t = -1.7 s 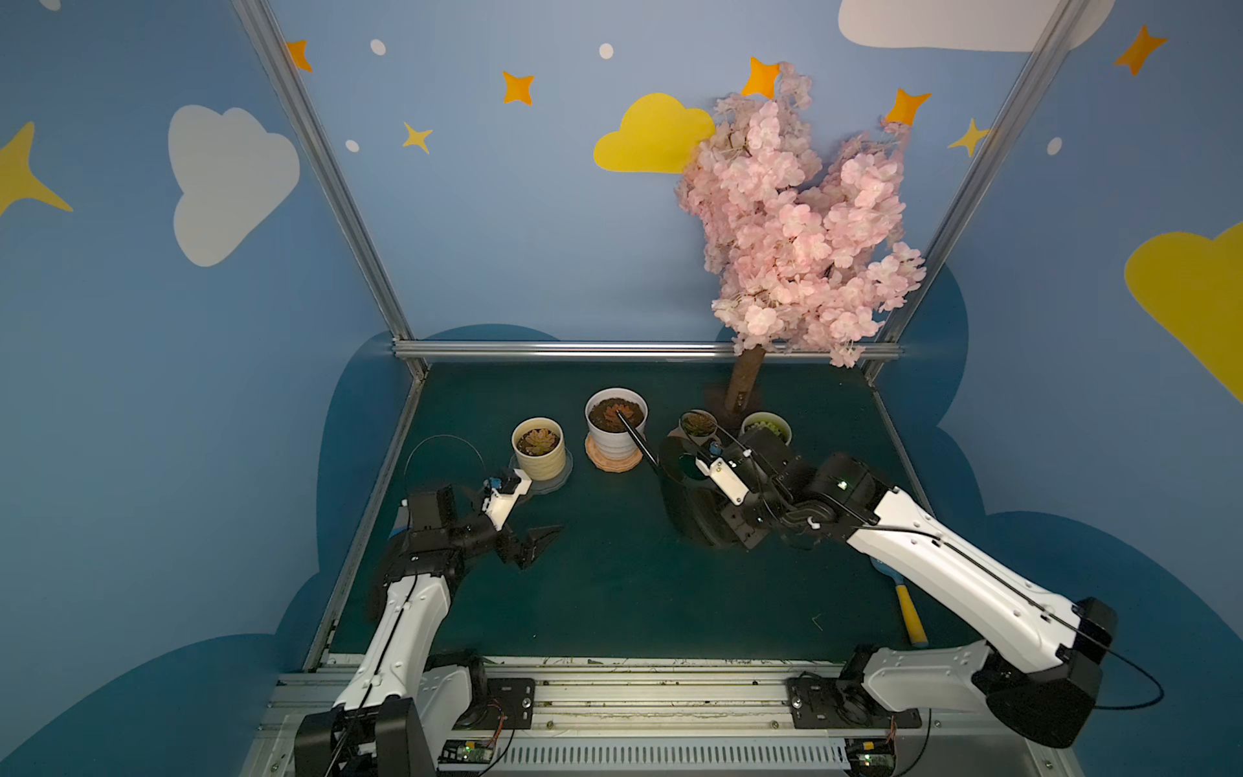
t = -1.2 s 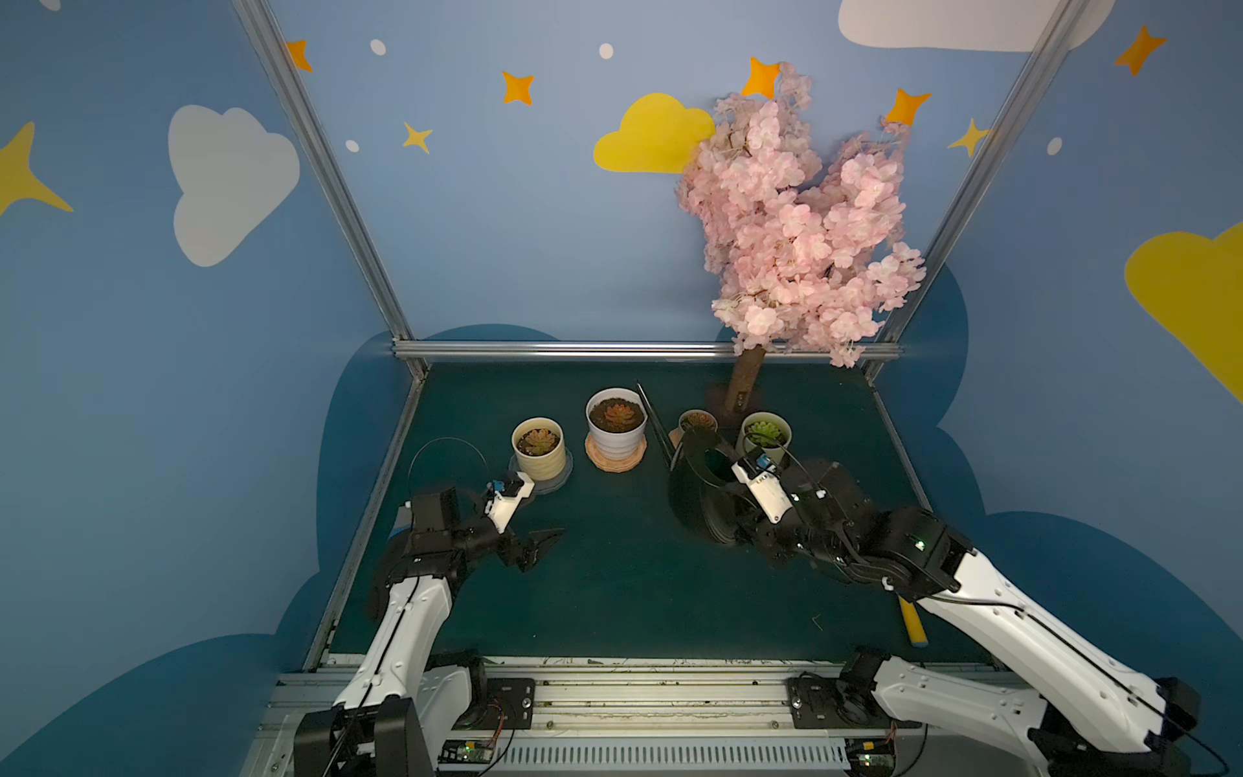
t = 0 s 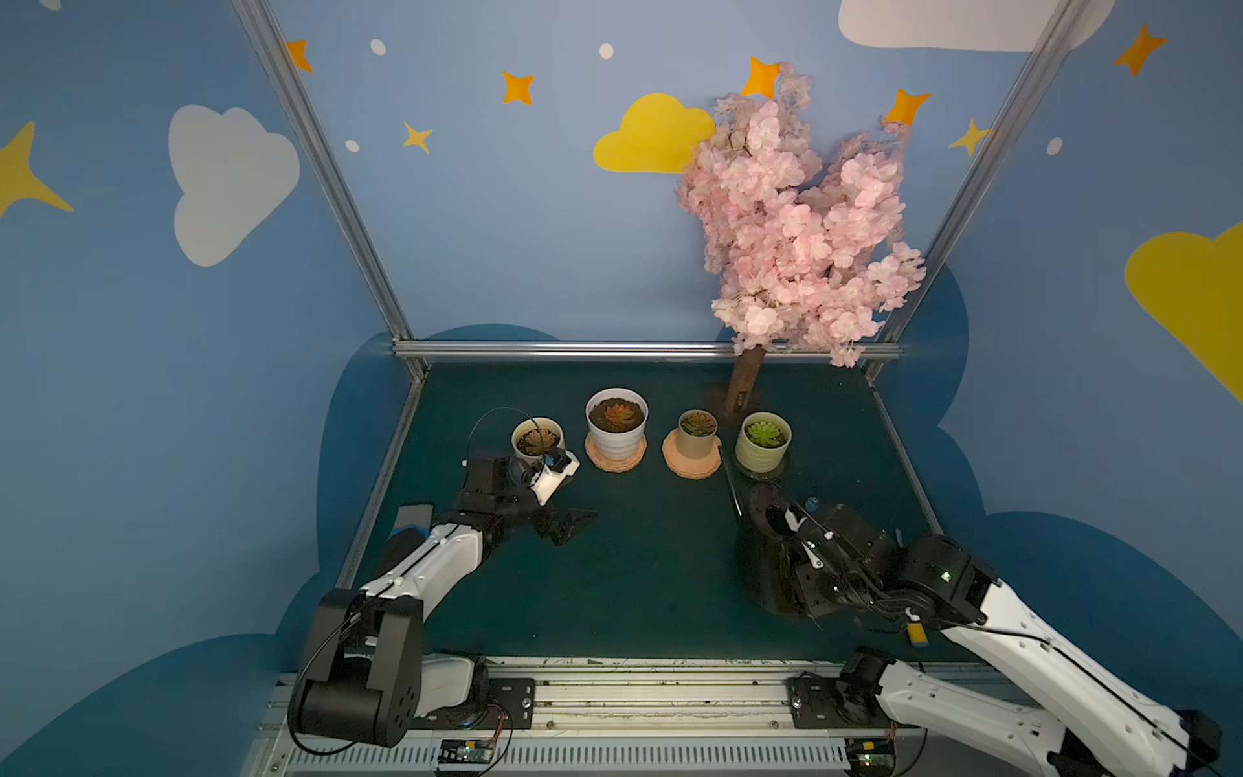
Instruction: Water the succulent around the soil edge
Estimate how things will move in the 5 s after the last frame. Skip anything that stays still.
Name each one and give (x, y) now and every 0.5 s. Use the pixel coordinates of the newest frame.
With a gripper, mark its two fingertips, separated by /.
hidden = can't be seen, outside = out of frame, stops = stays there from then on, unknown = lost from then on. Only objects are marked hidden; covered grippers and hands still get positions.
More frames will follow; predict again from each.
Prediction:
dark green watering can: (779, 552) (775, 543) (772, 534) (770, 527) (774, 527) (776, 525) (778, 521) (779, 517) (777, 511) stops
right gripper: (800, 594)/(812, 587) (794, 585)/(806, 578) (788, 576)/(799, 570) (785, 570)/(796, 564) (790, 571)/(801, 565) (792, 570)/(804, 564) (793, 565)/(805, 559) (794, 559)/(806, 554) (792, 552)/(804, 546) stops

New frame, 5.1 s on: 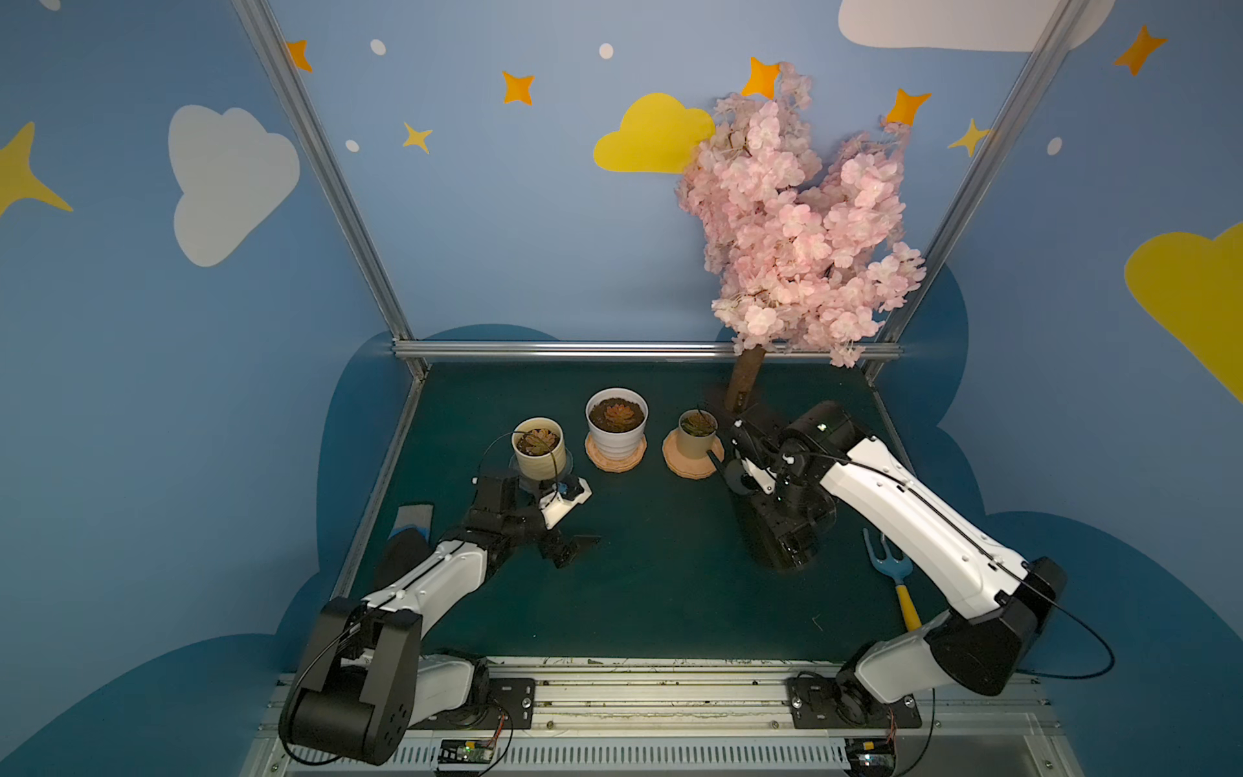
dark green watering can: (769, 511) (769, 511) (767, 513) (770, 515) (774, 518) (773, 519) (769, 515) (780, 509) (797, 513) (808, 533) (819, 553)
left gripper: (600, 536)/(594, 544) (600, 536)/(594, 544) (600, 536)/(594, 544) (600, 536)/(594, 544) (600, 536)/(594, 544) (600, 536)/(594, 544) (600, 536)/(594, 544) (600, 536)/(594, 544) (602, 532)/(597, 540) (608, 523)/(603, 530) (614, 513)/(609, 521)
right gripper: (787, 552)/(798, 546) (787, 552)/(798, 546) (787, 554)/(798, 548) (788, 557)/(800, 551) (790, 560)/(801, 554) (788, 561)/(800, 556) (785, 558)/(797, 552) (799, 554)/(812, 548) (817, 559)/(830, 554) (824, 579)/(838, 573) (832, 598)/(845, 592)

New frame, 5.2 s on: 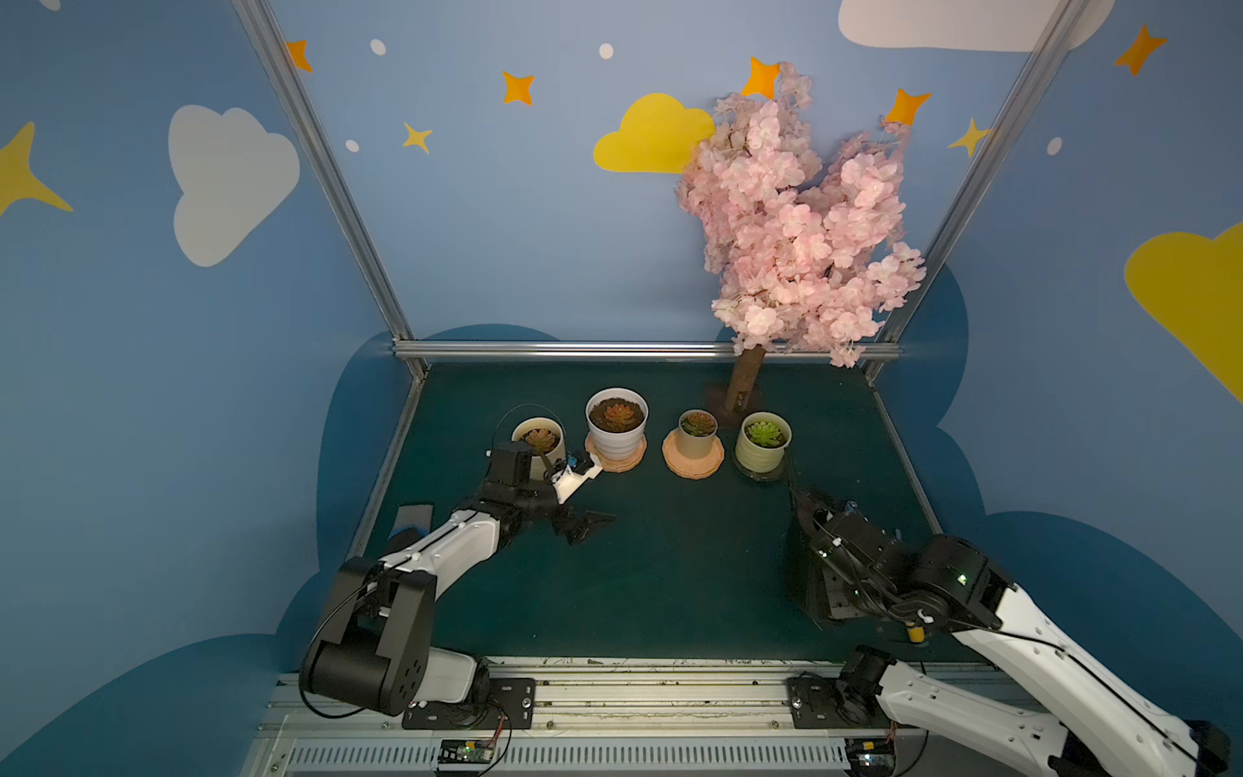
dark green watering can: (820, 557) (814, 556) (812, 550) (817, 548) (817, 545) (814, 539) stops

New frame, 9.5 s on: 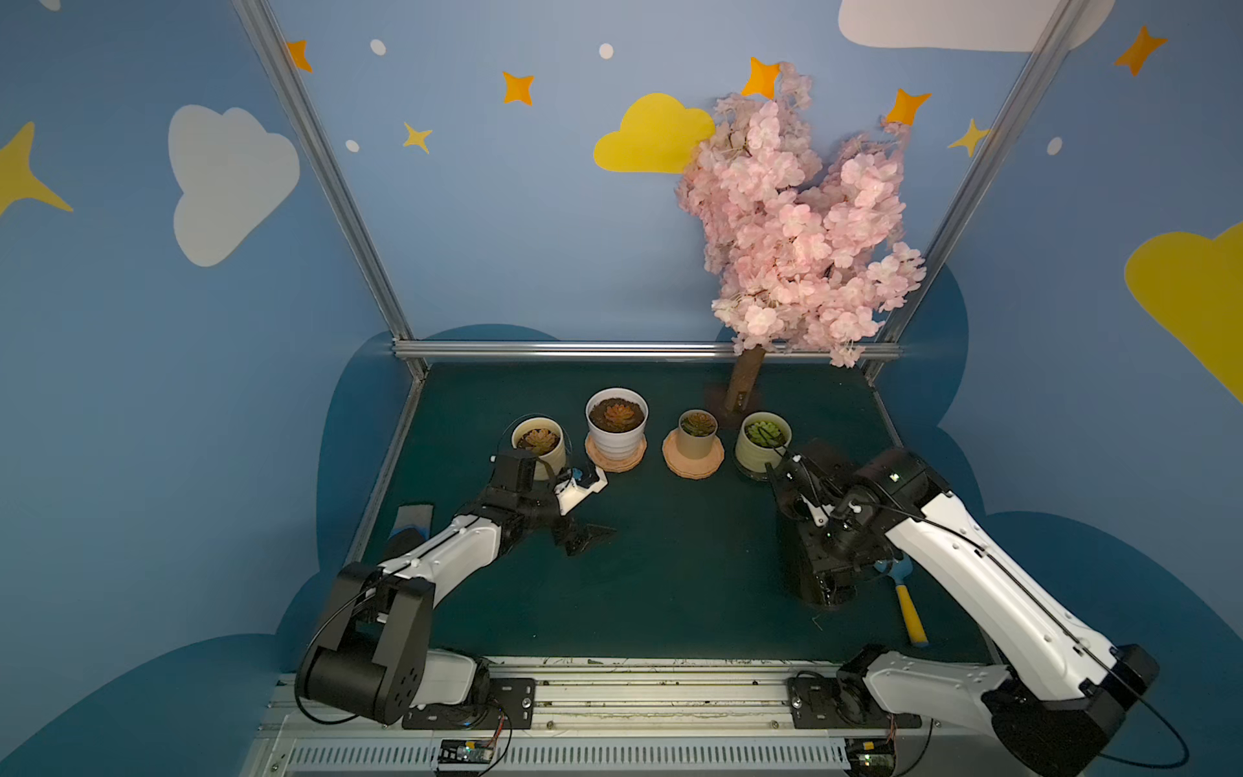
dark green watering can: (812, 534) (813, 536) (813, 537) (817, 541) (823, 545) (829, 550) (816, 509) (773, 501) (722, 501) (681, 503) (676, 512)
left gripper: (616, 528)/(610, 536) (616, 528)/(610, 536) (616, 528)/(610, 536) (616, 527)/(610, 535) (616, 526)/(610, 534) (616, 524)/(610, 532) (604, 502)/(599, 510) (590, 498)/(585, 506) (575, 499)/(571, 508) (563, 499)/(559, 509) (563, 499)/(559, 509)
right gripper: (823, 587)/(837, 581) (823, 589)/(837, 583) (823, 591)/(837, 586) (828, 594)/(842, 588) (835, 596)/(849, 590) (843, 598)/(857, 592) (835, 556)/(848, 550) (797, 547)/(809, 540) (751, 545)/(762, 537) (713, 546)/(723, 536) (707, 554)/(717, 544)

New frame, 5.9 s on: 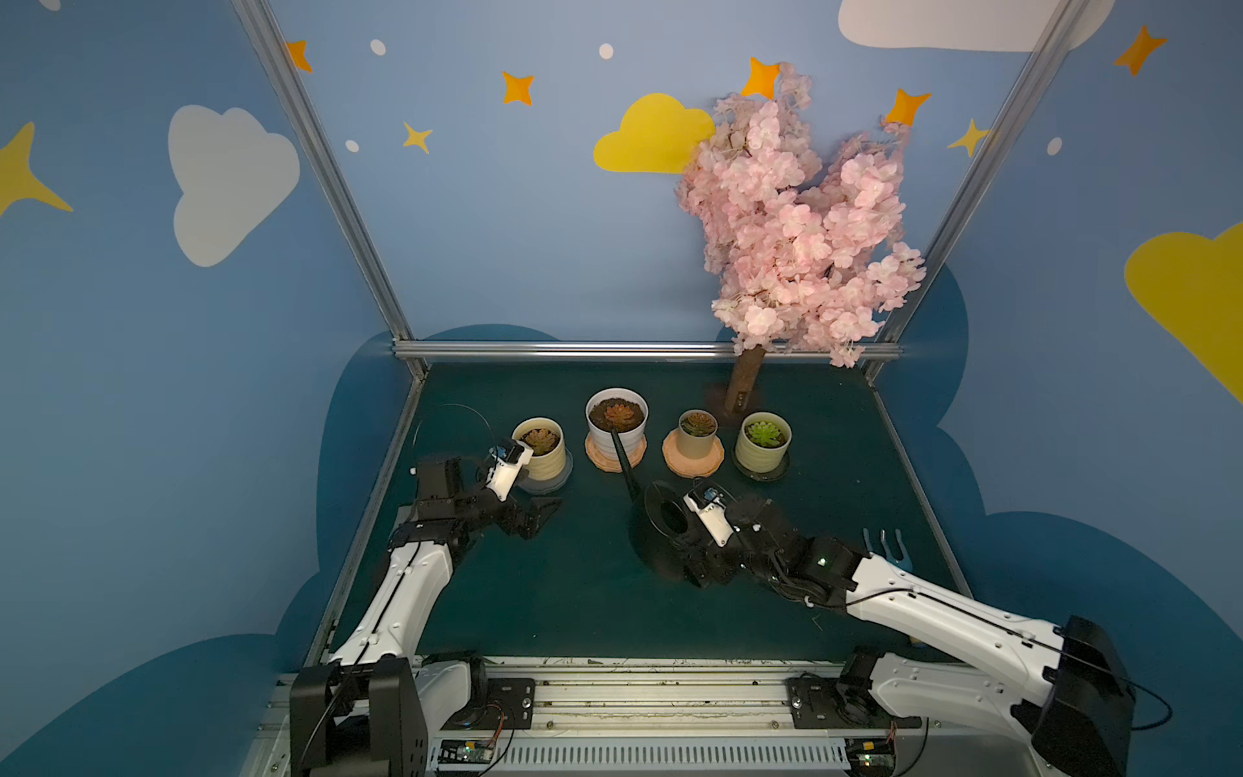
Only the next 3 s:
left gripper: (563, 499)/(559, 509) (530, 495)/(554, 501) (502, 491)/(549, 494) (499, 488)/(544, 490) (499, 481)/(544, 483) stops
right gripper: (695, 569)/(707, 559) (767, 528)/(816, 530) (820, 495)/(899, 506) (804, 493)/(876, 499) (800, 478)/(868, 482) stops

